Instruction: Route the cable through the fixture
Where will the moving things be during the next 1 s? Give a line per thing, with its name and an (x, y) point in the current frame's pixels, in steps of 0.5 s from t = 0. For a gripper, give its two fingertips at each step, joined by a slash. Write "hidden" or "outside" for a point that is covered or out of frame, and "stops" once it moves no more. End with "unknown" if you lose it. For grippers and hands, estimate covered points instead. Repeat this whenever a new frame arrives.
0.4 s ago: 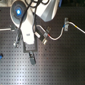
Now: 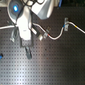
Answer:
white cable with colored markers: (43, 29) (41, 27) (41, 27)
robot's right gripper: (30, 24)/(30, 23) (24, 21)/(24, 20) (24, 25)/(23, 24)

